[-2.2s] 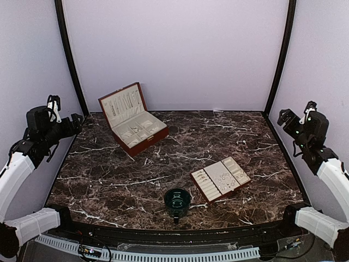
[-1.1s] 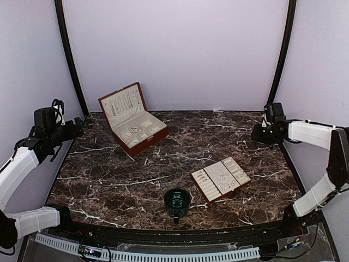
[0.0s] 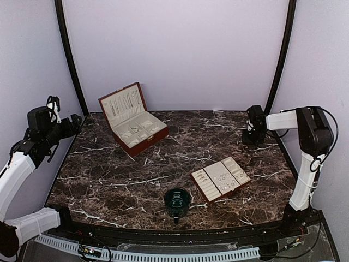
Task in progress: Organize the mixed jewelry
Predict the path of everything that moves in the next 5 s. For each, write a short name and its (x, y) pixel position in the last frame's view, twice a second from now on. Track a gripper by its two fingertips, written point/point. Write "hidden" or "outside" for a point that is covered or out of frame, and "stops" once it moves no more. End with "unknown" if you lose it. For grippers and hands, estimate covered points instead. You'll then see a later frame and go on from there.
small silver jewelry piece: (244, 142) hidden hidden (239, 140) (219, 138) (193, 133) (187, 150) (186, 160) (186, 160) hidden hidden
robot's left gripper: (62, 123)/(81, 118) (62, 124)/(81, 118) (62, 124)/(81, 118) (63, 124)/(82, 119) (79, 121)/(94, 121) (125, 132)/(134, 137) (138, 137)/(148, 140) (134, 140)/(145, 141) (132, 142)/(143, 142) stops
robot's right gripper: (246, 142)/(250, 142) (244, 142)/(246, 142) (244, 141)/(245, 141) (241, 135)/(242, 135) (222, 131)/(222, 131) (193, 129)/(193, 129) (185, 145)/(189, 144) (189, 158)/(194, 156) (190, 160)/(194, 158) (190, 159)/(190, 159) (188, 156)/(188, 156)

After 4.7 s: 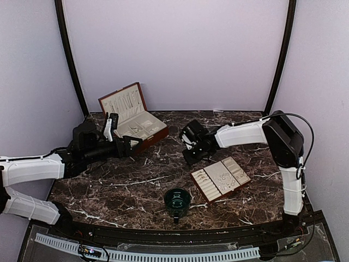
robot's right gripper: (189, 159)/(189, 159) (186, 150)/(186, 150) (186, 148)/(188, 148) (188, 160)/(192, 158) (187, 159)/(191, 157) (187, 158)/(188, 157) (186, 159)/(186, 159) (184, 151)/(186, 150) (186, 161)/(192, 157) (184, 160)/(189, 156) (184, 157)/(184, 157)

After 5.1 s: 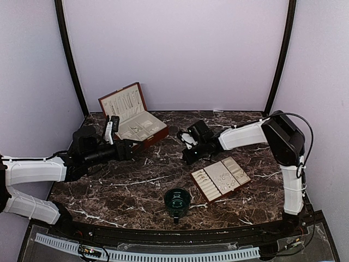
small silver jewelry piece: hidden (174, 153) (173, 139) (171, 135) (168, 133) (165, 132) (164, 132) (160, 130) (146, 115) (144, 122) (143, 127)
robot's left gripper: (133, 143)/(143, 144) (133, 143)/(143, 144) (138, 143)/(147, 145) (155, 138)/(162, 141) (161, 139)/(167, 143) (164, 137)/(168, 140) (167, 137)/(169, 138) (166, 137)/(167, 137) (145, 113)/(145, 113) (145, 121)/(145, 121) (143, 125)/(143, 125)
robot's right gripper: (184, 158)/(184, 158) (176, 151)/(176, 151) (174, 137)/(174, 137) (173, 132)/(173, 132) (169, 132)/(169, 132) (165, 130)/(165, 130) (164, 131)/(164, 131) (163, 130)/(166, 131) (170, 117)/(181, 117) (192, 125)/(203, 127) (194, 125)/(206, 126)

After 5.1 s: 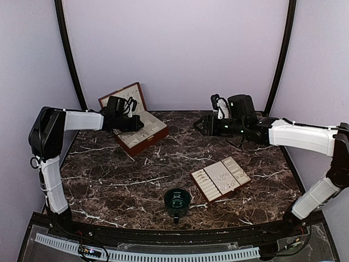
flat cream-lined jewelry tray: (220, 180) (220, 180) (220, 180) (220, 180) (220, 180) (220, 180) (220, 179) (219, 177) (216, 172) (202, 167) (185, 162)
robot's left gripper: (143, 126)/(143, 126) (140, 129)/(145, 128) (127, 124)/(136, 123) (110, 154)/(121, 152) (107, 157)/(118, 153) (105, 151)/(116, 147) (105, 151)/(116, 147) (105, 150)/(116, 146) (104, 149)/(115, 145) (105, 150)/(116, 146) (104, 157)/(115, 153)
robot's right gripper: (194, 125)/(206, 126) (194, 125)/(206, 126) (197, 126)/(210, 128) (222, 150)/(235, 151) (243, 158)/(250, 158) (239, 167)/(246, 166) (237, 164)/(242, 164) (237, 165)/(240, 164) (237, 164)/(238, 164) (221, 158)/(221, 158) (208, 158)/(209, 159)

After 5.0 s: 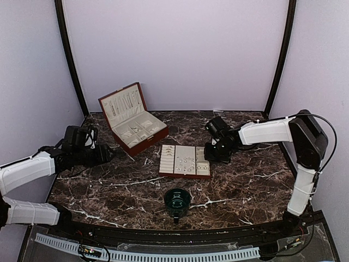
tiny metal earring: (114, 185) (114, 185) (114, 185) (114, 185) (114, 185) (114, 185) (114, 185) (115, 182) (119, 172) (134, 153) (153, 149)
robot's left gripper: (104, 157)/(115, 153) (105, 176)/(113, 172) (107, 183)/(112, 182) (108, 184)/(112, 183) (109, 184)/(112, 183) (110, 185)/(113, 184) (111, 185)/(113, 185) (112, 184)/(112, 184) (116, 173)/(117, 173) (133, 155)/(134, 155) (150, 149)/(151, 150)
robot's right gripper: (208, 158)/(209, 159) (203, 149)/(212, 151) (203, 145)/(213, 148) (203, 146)/(213, 149) (202, 146)/(212, 149) (202, 146)/(212, 149) (201, 146)/(212, 149) (201, 145)/(212, 148) (198, 139)/(209, 142) (181, 142)/(190, 144) (167, 149)/(173, 150)

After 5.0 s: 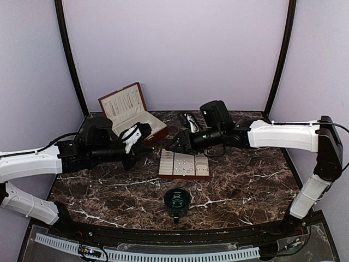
tiny metal earring: (153, 148) (158, 148) (158, 152) (158, 152) (158, 152) (158, 152) (159, 151) (161, 143) (161, 134) stops
robot's left gripper: (152, 150)/(152, 150) (156, 152)/(156, 153) (155, 153)/(155, 153) (155, 152)/(155, 153) (154, 151)/(155, 152) (154, 152)/(154, 153) (149, 146)/(158, 161) (152, 146)/(161, 151) (160, 144)/(163, 145) (160, 140)/(162, 142) (160, 138)/(162, 139)
robot's right gripper: (166, 149)/(172, 150) (161, 147)/(166, 150) (156, 151)/(160, 154) (155, 150)/(157, 151) (155, 150)/(157, 152) (157, 152)/(157, 152) (160, 150)/(161, 151) (163, 136)/(163, 136) (163, 133)/(163, 133) stops

